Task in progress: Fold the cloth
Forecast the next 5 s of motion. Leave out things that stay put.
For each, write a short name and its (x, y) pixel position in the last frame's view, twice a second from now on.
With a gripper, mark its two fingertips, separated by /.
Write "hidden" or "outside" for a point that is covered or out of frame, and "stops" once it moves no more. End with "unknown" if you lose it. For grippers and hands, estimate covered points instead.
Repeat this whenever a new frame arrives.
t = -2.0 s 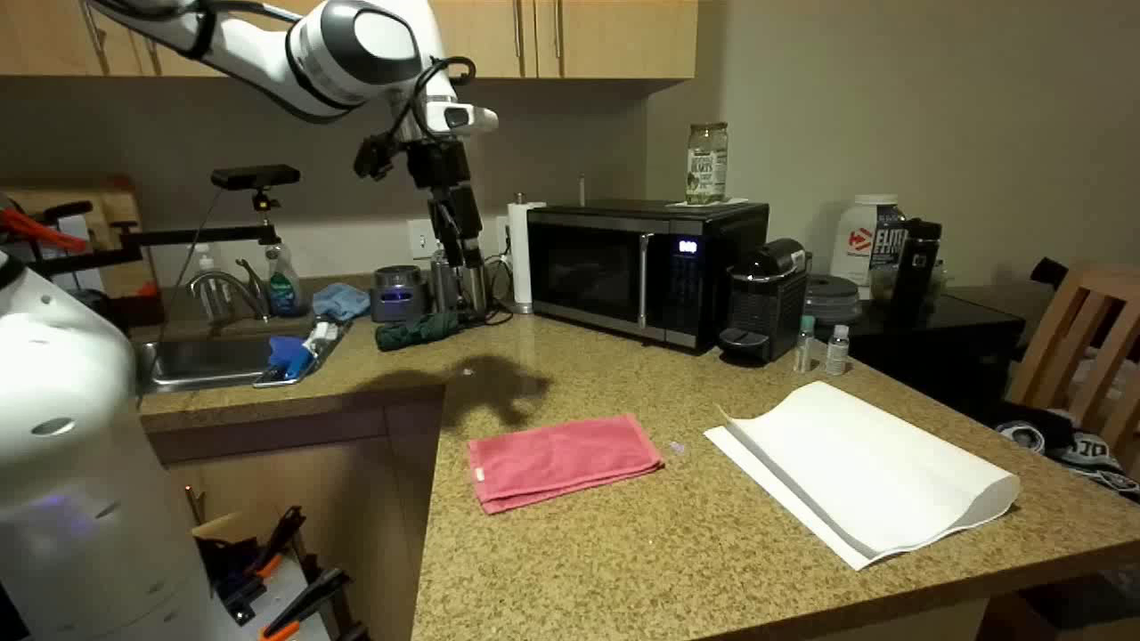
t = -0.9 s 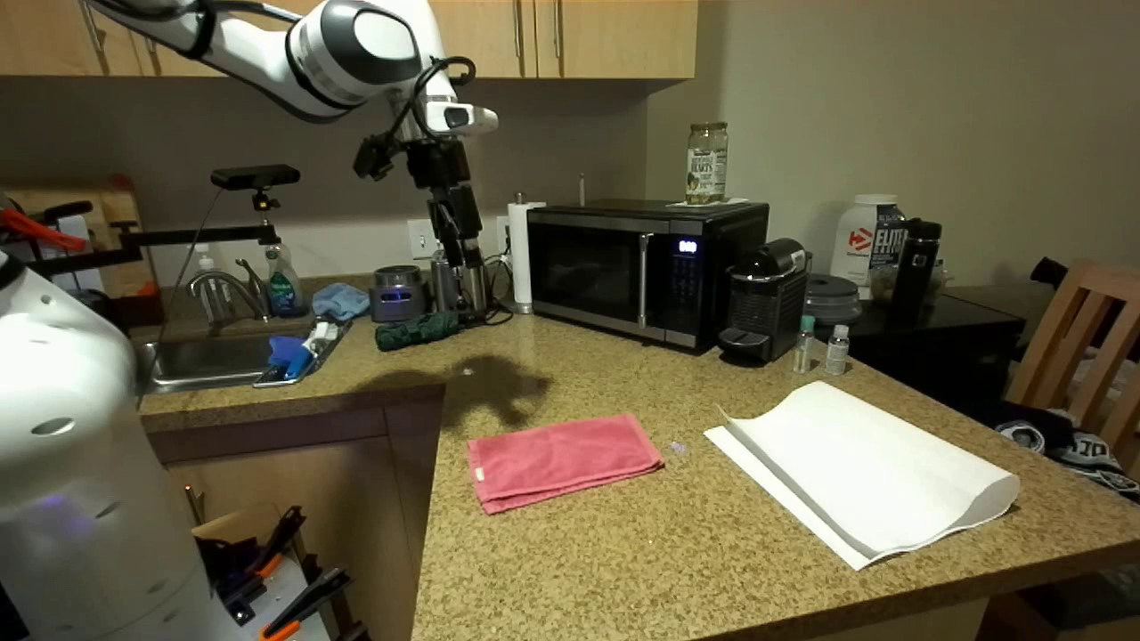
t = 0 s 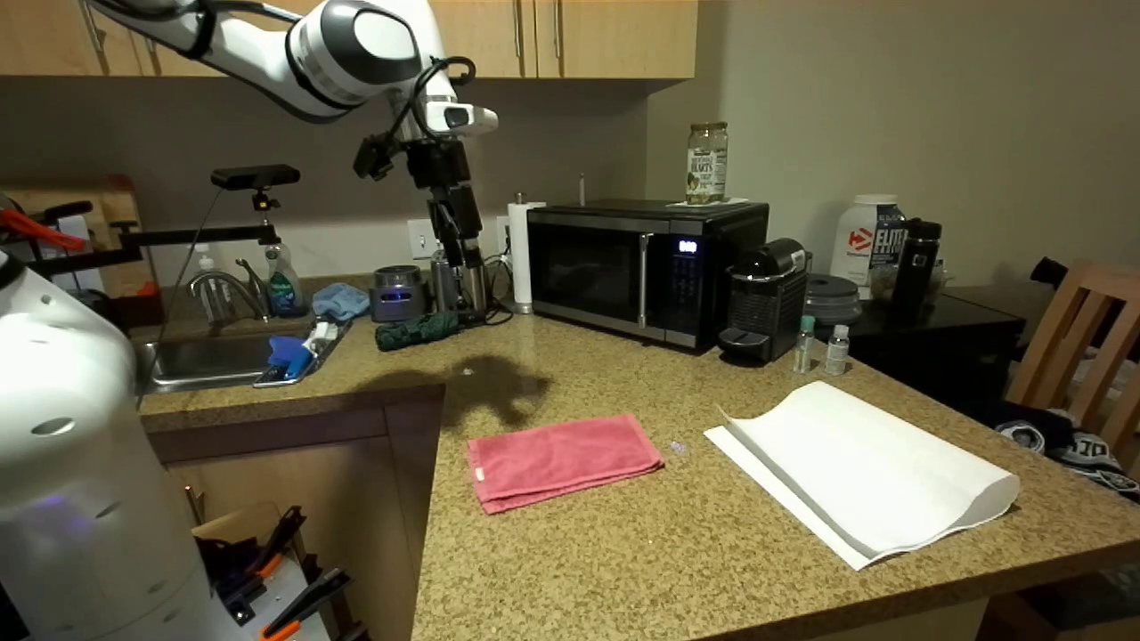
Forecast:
gripper: (475, 267)/(459, 268) (474, 269)/(458, 269) (475, 290)/(461, 287) (463, 321)/(457, 313) (476, 332)/(472, 321) (494, 343)/(489, 330) (506, 370)/(504, 353) (521, 396)/(521, 375) (528, 418)/(525, 396) (557, 431)/(555, 406) (565, 454)/(563, 426)

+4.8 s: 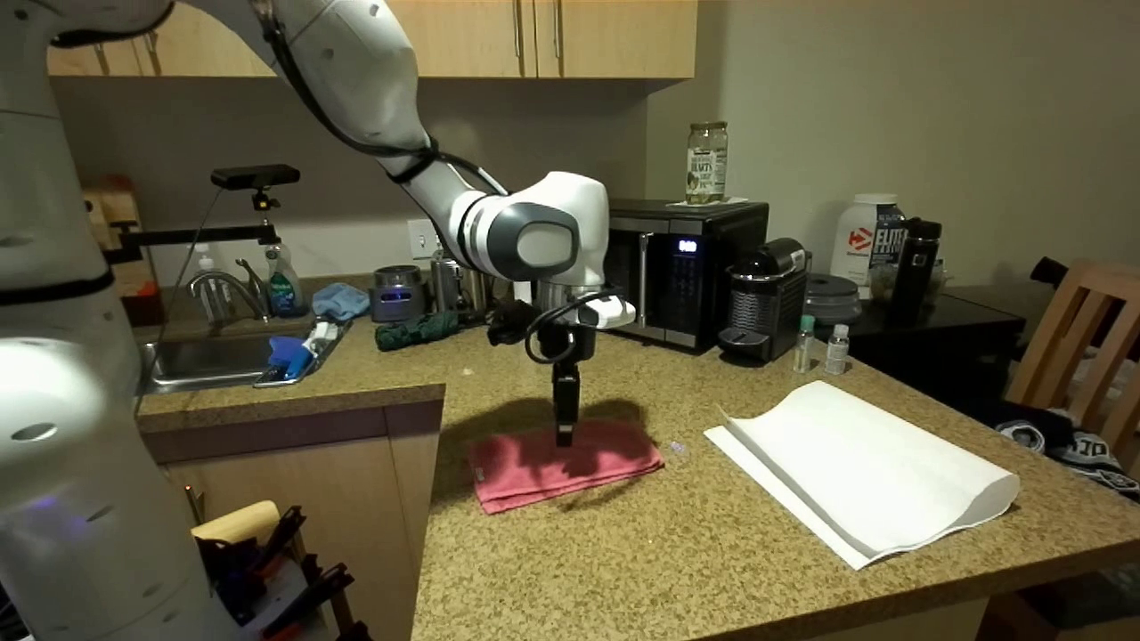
pink cloth: (563, 459) (563, 459) (563, 459) (563, 459) (554, 450) (545, 437) (547, 425) (551, 415) (553, 409) stops
gripper: (564, 446)/(561, 418) (572, 457)/(569, 428) (586, 457)/(583, 427) (591, 475)/(589, 444) (580, 464)/(576, 435) (573, 446)/(565, 420) (574, 430)/(564, 406) (578, 430)/(565, 408) (581, 419)/(568, 398) (579, 405)/(565, 385) (575, 397)/(561, 378)

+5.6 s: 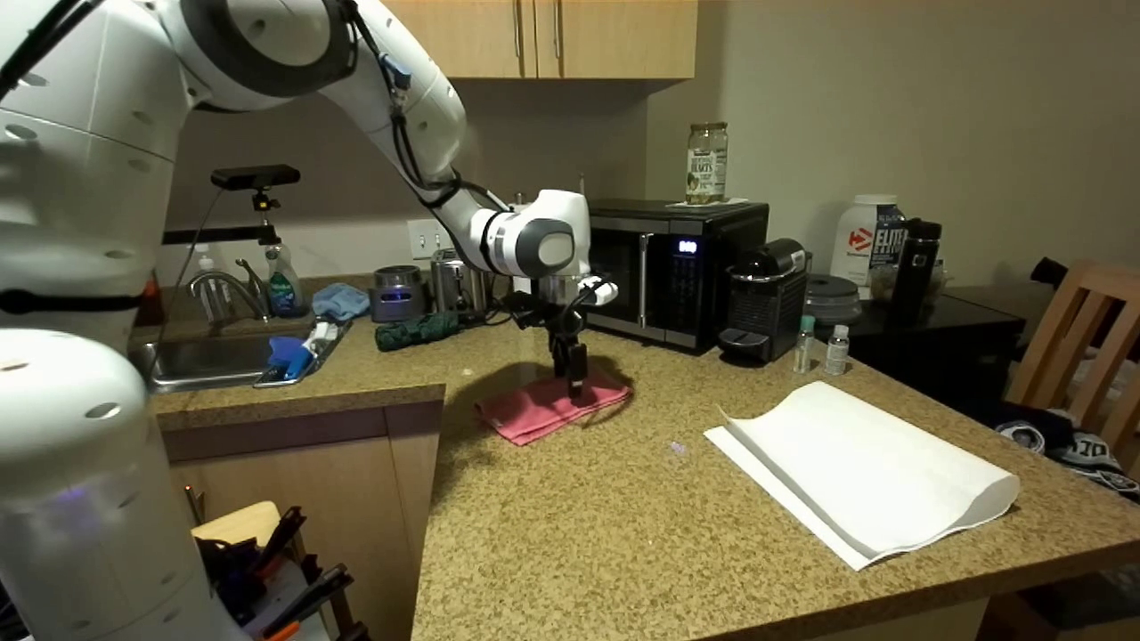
gripper: (575, 397)/(561, 379) (562, 391)/(550, 372) (530, 389)/(523, 371) (513, 387)/(515, 369) (518, 389)/(528, 373) (529, 398)/(544, 381) (546, 406)/(562, 385) (551, 413)/(566, 390) (554, 415)/(563, 391) (567, 415)/(562, 391) (580, 412)/(559, 392)

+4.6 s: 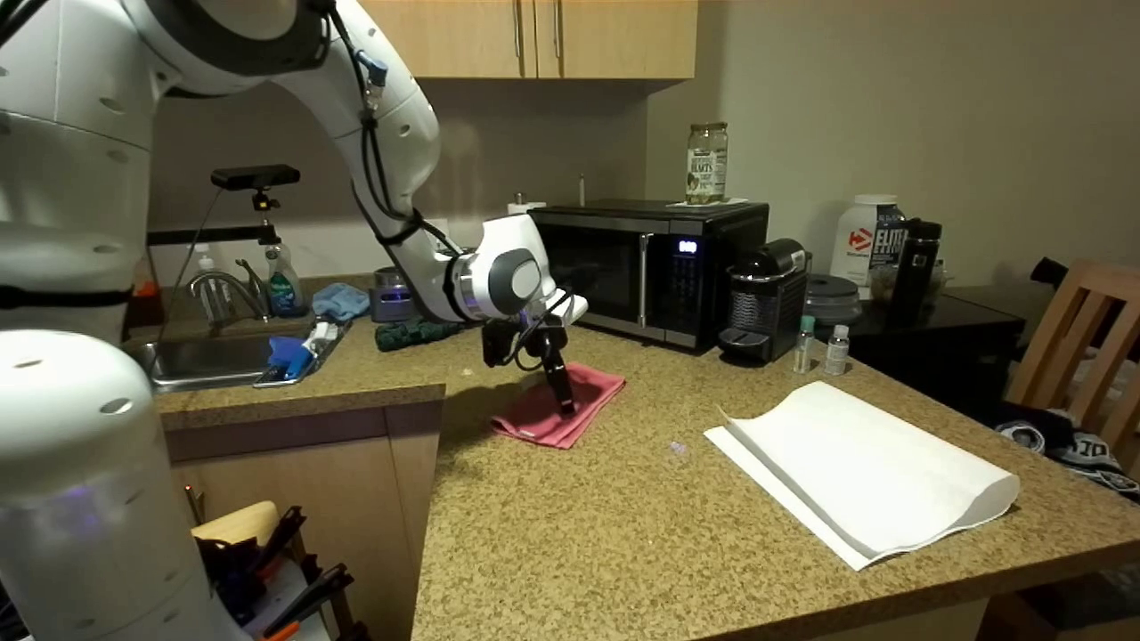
gripper: (569, 414)/(561, 391) (580, 411)/(557, 392) (587, 409)/(553, 394) (588, 406)/(548, 396) (584, 405)/(541, 397) (581, 395)/(539, 387) (572, 405)/(544, 387) (577, 404)/(558, 387) (570, 401)/(558, 385) (570, 402)/(564, 381) (585, 405)/(576, 380)

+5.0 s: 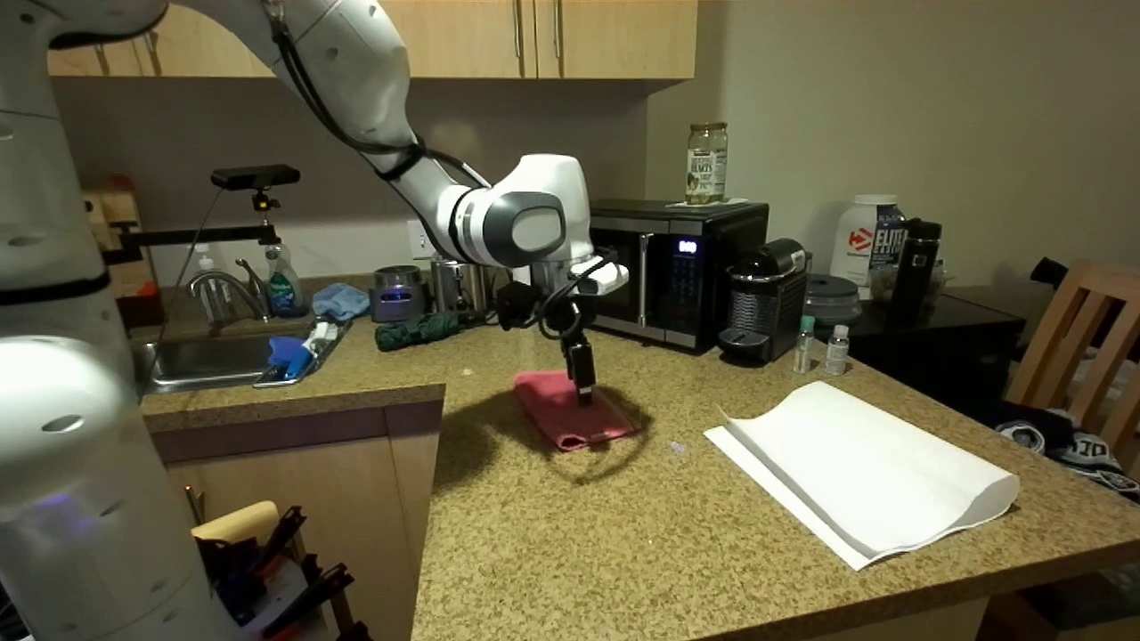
gripper: (585, 405)/(576, 380) (593, 412)/(577, 383) (590, 431)/(570, 400) (592, 445)/(575, 412) (594, 452)/(577, 418) (595, 436)/(579, 401) (595, 428)/(580, 392) (595, 432)/(578, 396) (591, 428)/(570, 393) (584, 428)/(572, 409) (575, 414)/(573, 410)

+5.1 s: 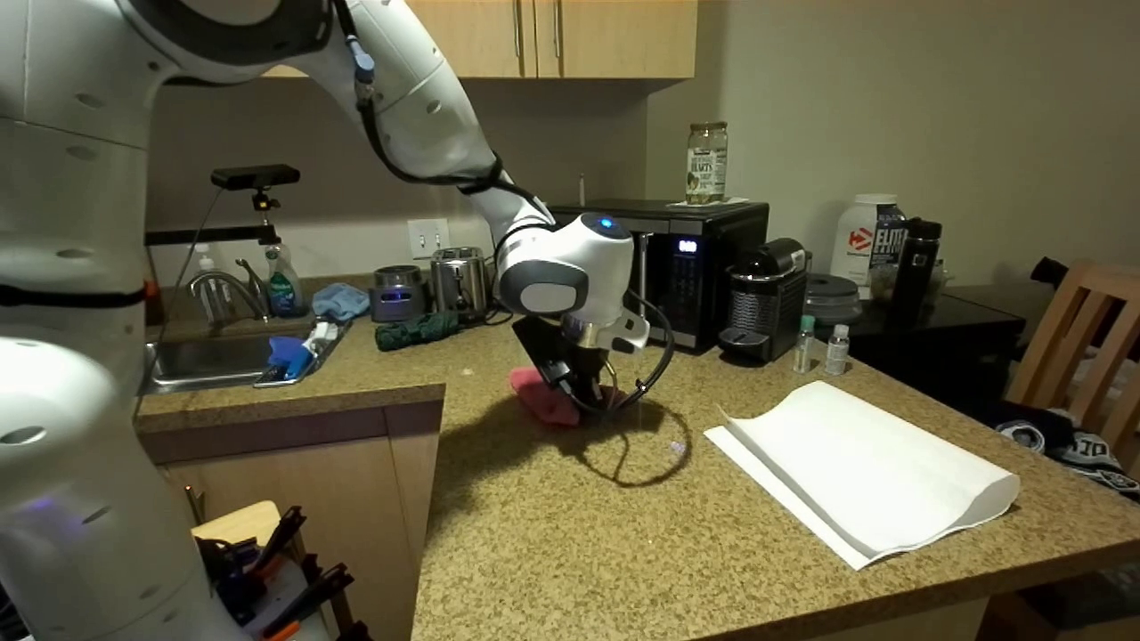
gripper: (576, 414)/(573, 410) (582, 421)/(579, 418) (582, 417)/(579, 415) (576, 396)/(573, 395) (566, 383)/(563, 383) (563, 387)/(560, 388) (570, 391)/(567, 392) (577, 394)/(574, 395) (576, 392)/(573, 393) (568, 383)/(565, 384) (568, 378)/(566, 381)

